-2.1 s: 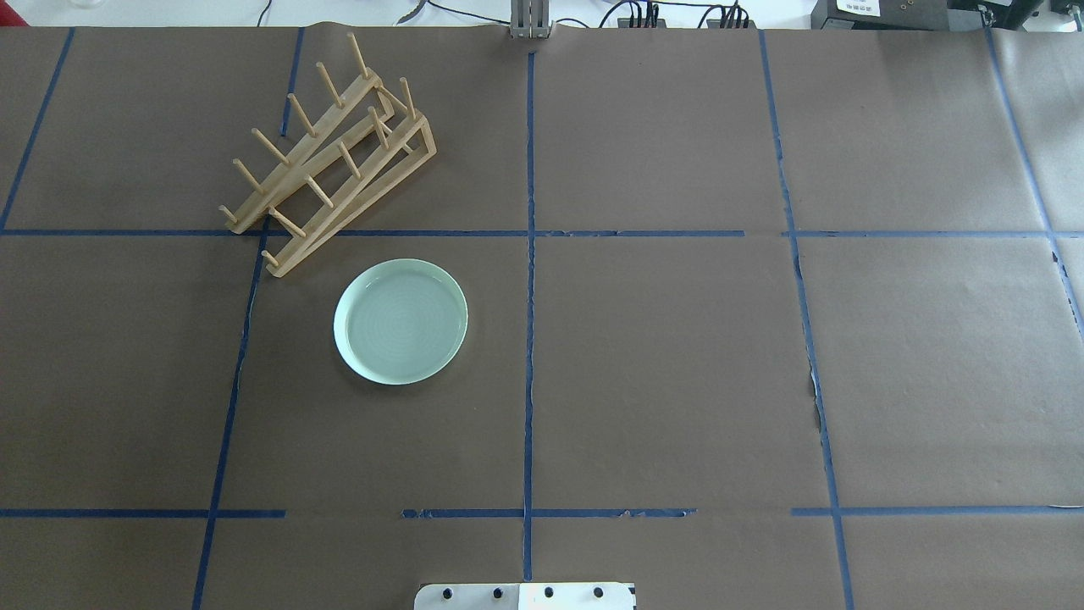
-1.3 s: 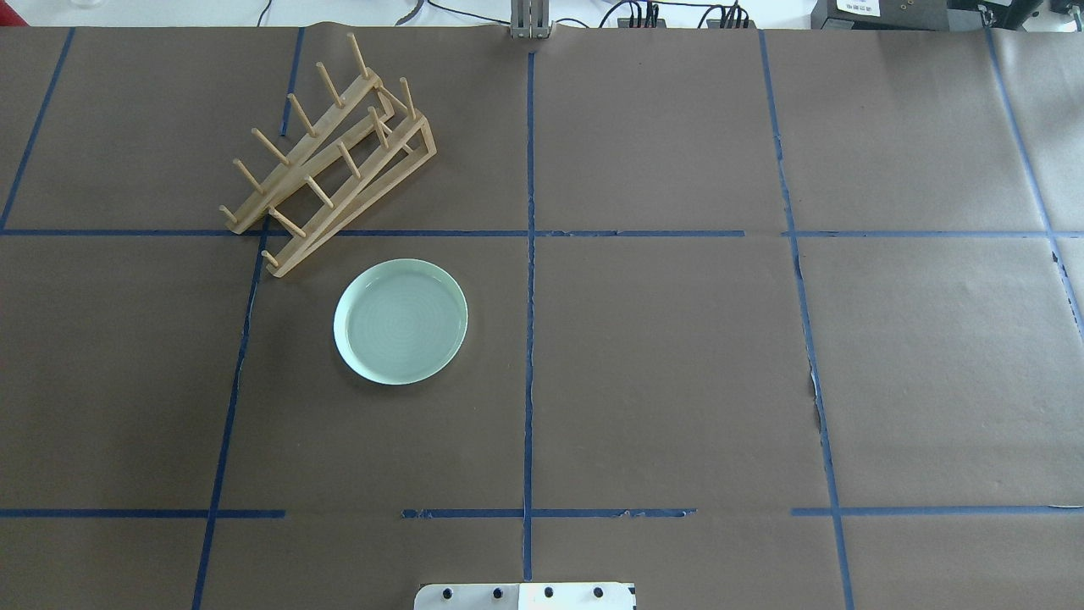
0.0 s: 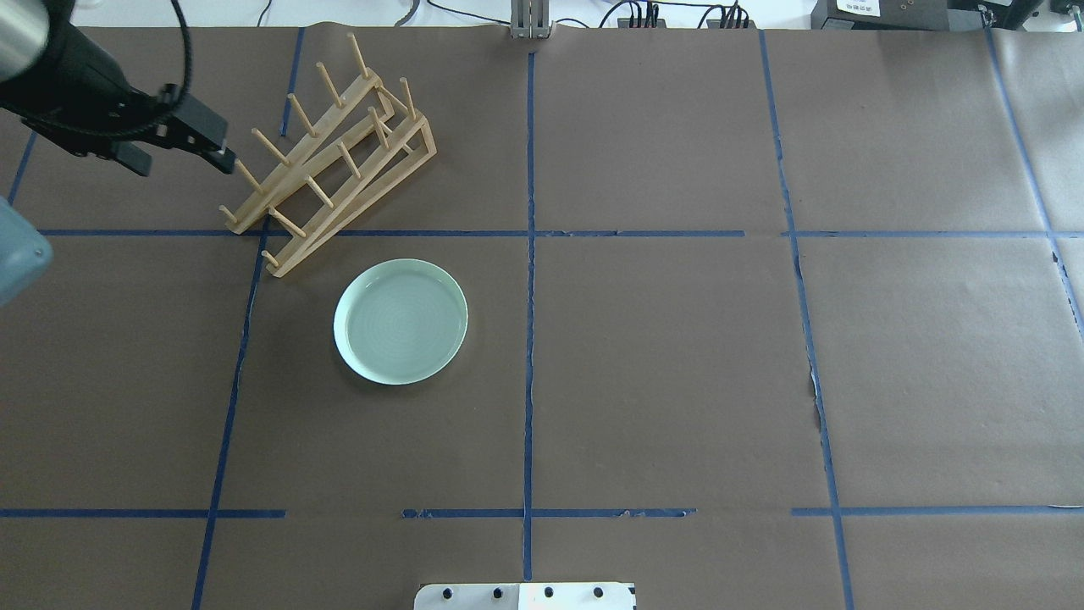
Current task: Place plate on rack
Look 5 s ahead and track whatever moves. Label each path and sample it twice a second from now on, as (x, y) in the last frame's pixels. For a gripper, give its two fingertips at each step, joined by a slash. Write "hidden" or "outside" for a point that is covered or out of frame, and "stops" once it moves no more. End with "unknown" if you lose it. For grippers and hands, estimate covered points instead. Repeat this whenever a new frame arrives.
pale green plate: (401, 322) (401, 322) (401, 322) (401, 322) (401, 322) (401, 322) (397, 320) (394, 319) (363, 271) (319, 193) (338, 128)
robot's left gripper: (146, 167)/(223, 166) (311, 247)/(388, 251) (390, 286)/(462, 292) (431, 319)/(494, 328) (436, 328)/(496, 338) (435, 332)/(486, 340) (453, 336)/(471, 339) (463, 328)/(466, 329) (431, 265)/(435, 265) (384, 160)/(386, 160) (386, 63)/(389, 62)

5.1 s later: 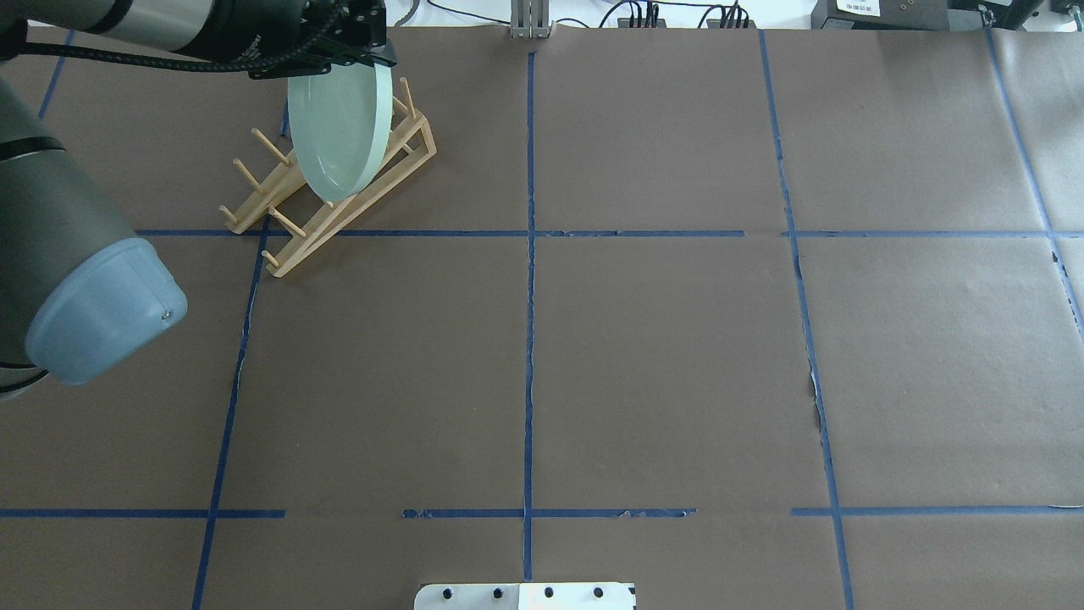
pale green plate: (340, 119) (356, 69) (372, 19) (358, 3) (348, 16) (349, 29) (355, 45) (359, 65) stops
robot's left gripper: (386, 52)/(388, 50) outside outside outside outside outside outside (328, 9)/(327, 7) (331, 28)/(329, 2) (327, 51)/outside (319, 44)/outside

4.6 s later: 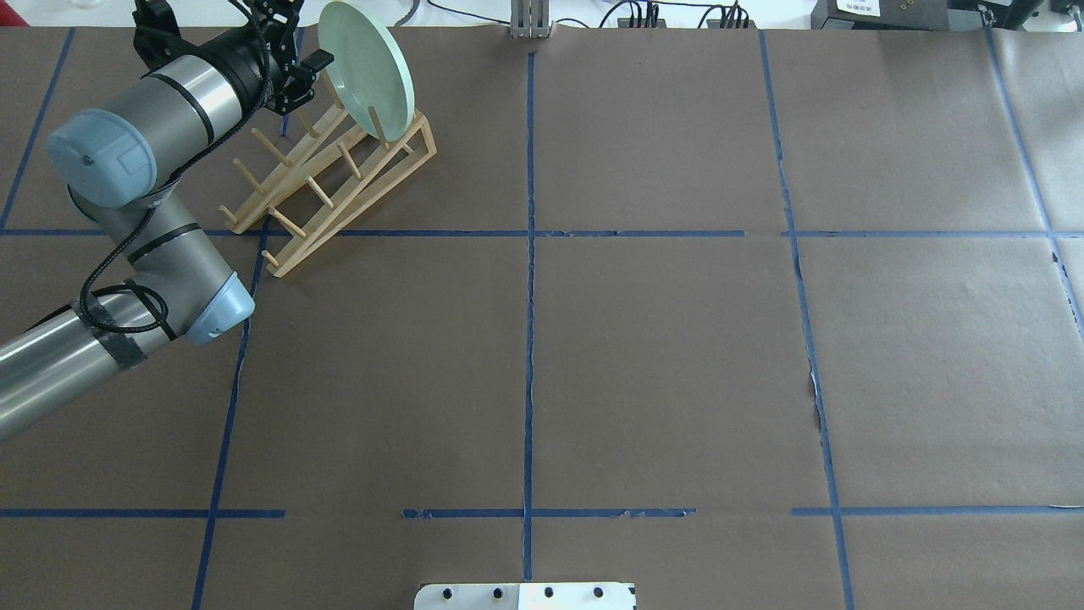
robot's left gripper: (327, 50)/outside (300, 48)/outside (215, 63)/(265, 51) (135, 64)/(202, 72) (60, 66)/(131, 82) outside outside outside outside outside outside

